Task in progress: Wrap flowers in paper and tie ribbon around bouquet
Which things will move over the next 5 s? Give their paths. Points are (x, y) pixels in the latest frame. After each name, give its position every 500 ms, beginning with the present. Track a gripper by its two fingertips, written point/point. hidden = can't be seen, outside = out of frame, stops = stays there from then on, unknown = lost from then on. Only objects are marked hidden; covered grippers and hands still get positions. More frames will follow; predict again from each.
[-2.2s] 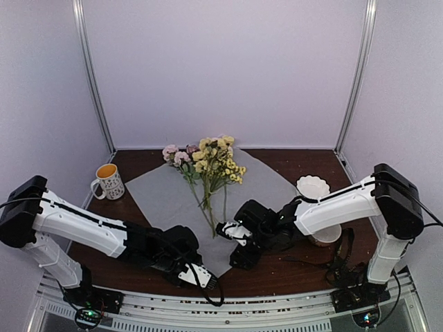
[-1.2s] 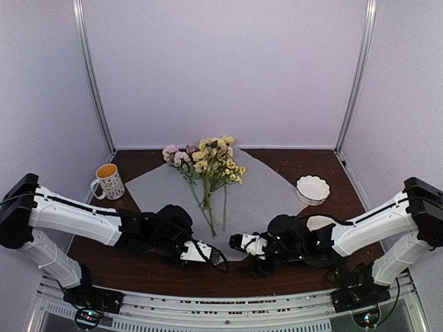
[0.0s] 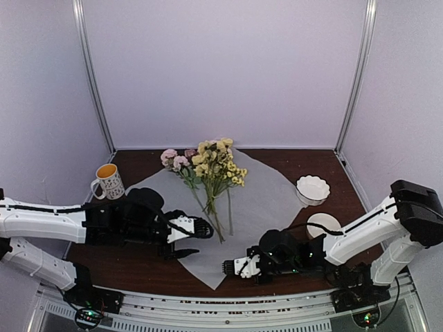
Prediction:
left gripper: (199, 251)/(192, 239) (197, 234)/(204, 223) (193, 227)/(206, 213) (185, 225)/(199, 212) (177, 223)/(189, 215) (177, 251)/(194, 241) (181, 250)/(199, 239) (181, 251)/(199, 239) (181, 252)/(197, 242) (179, 253)/(196, 243) (178, 255)/(194, 245)
right gripper: (255, 279)/(262, 283) (260, 284)/(265, 288) (241, 259)/(245, 261) (226, 233)/(230, 235) (227, 222)/(230, 224) (232, 218)/(240, 223) (249, 208)/(259, 216) (245, 244)/(255, 248) (271, 244)/(280, 248) (276, 244)/(284, 249) (279, 244)/(286, 249)

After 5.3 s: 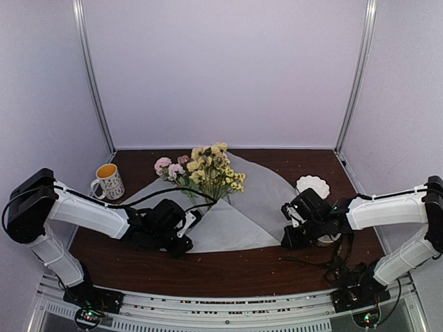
white wrapping paper: (213, 207) (213, 207) (213, 207) (213, 207) (213, 207) (215, 206) (215, 206) (219, 206) (224, 204) (229, 203) (233, 202)
left gripper: (176, 256)/(192, 246) (173, 257)/(188, 246) (157, 244)/(167, 230) (141, 220)/(141, 203) (148, 213)/(140, 198) (154, 210)/(149, 203) (148, 221)/(146, 218) (150, 218)/(149, 215) (165, 203)/(165, 199) (181, 187)/(181, 183) (201, 175)/(201, 171)
right gripper: (281, 244)/(288, 249) (225, 237)/(236, 241) (215, 250)/(226, 252) (215, 250)/(226, 252) (215, 250)/(226, 252) (215, 249)/(224, 251) (206, 244)/(216, 246) (204, 243)/(213, 245) (208, 240)/(218, 242) (212, 236)/(222, 239) (220, 233)/(230, 236)

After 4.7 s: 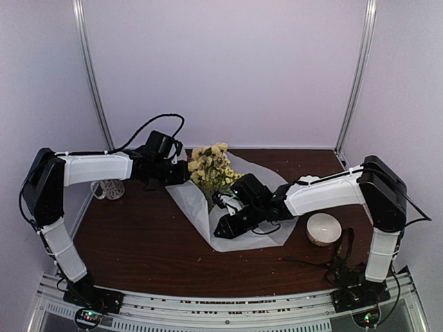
left gripper: (189, 179)/(189, 175) (211, 171)/(211, 167) (224, 180)/(225, 176) (224, 182)/(225, 178) (224, 182)/(225, 178) (208, 197)/(224, 180) (217, 251)/(236, 243) (214, 256)/(233, 250) (207, 246)/(225, 237) (202, 249)/(221, 240) (196, 261)/(214, 253)
right gripper: (214, 234)/(224, 238) (226, 231)/(236, 234) (232, 229)/(242, 233) (218, 208)/(229, 214) (221, 208)/(225, 211) (225, 213)/(229, 215) (232, 213)/(235, 216) (232, 219)/(236, 222) (232, 222)/(236, 224) stops

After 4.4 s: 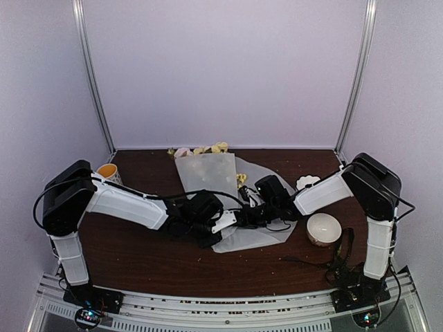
left gripper: (203, 248)/(221, 239) (197, 260)/(216, 252) (185, 265)/(204, 259) (193, 261)/(212, 253) (200, 256)/(220, 248) stops
right gripper: (232, 223)/(235, 225) (232, 223)/(235, 225) (232, 223)/(235, 225) (236, 222)/(240, 225) (239, 221)/(244, 225) (251, 225)/(260, 230) (266, 245)/(276, 250) (288, 237)/(295, 243) (290, 226)/(295, 231) (291, 215)/(294, 220) (281, 202)/(283, 206)

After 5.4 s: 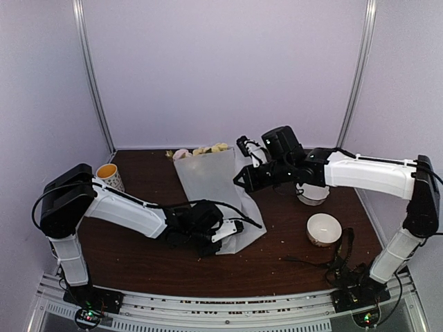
left gripper: (201, 257)/(221, 248) (201, 256)/(221, 248) (198, 250)/(218, 242) (183, 231)/(201, 222) (191, 220)/(201, 212) (196, 213)/(207, 206) (203, 199)/(211, 205) (207, 197)/(209, 204) (202, 199)/(204, 206) (199, 201)/(202, 206) (200, 199)/(202, 203)
right gripper: (233, 180)/(235, 183) (207, 192)/(210, 195) (206, 200)/(208, 202) (202, 208)/(204, 211) (200, 200)/(203, 203) (198, 196)/(201, 199) (199, 195)/(201, 199) (201, 200)/(203, 203) (200, 199)/(202, 202) (199, 197)/(202, 200) (200, 195)/(202, 199)

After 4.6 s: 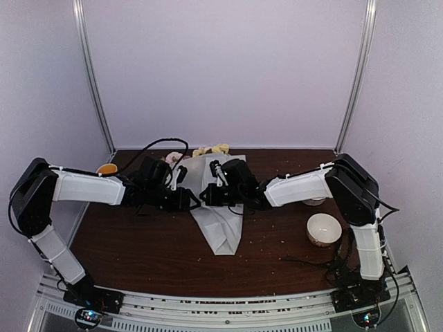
right gripper: (199, 196)/(201, 199) (200, 195)/(202, 199) (200, 196)/(202, 199) (200, 196)/(203, 199) (202, 197)/(204, 200) (203, 197)/(205, 201) (201, 194)/(206, 199) (203, 203)/(216, 211) (215, 239)/(233, 246) (221, 250)/(239, 258) (210, 242)/(226, 252)

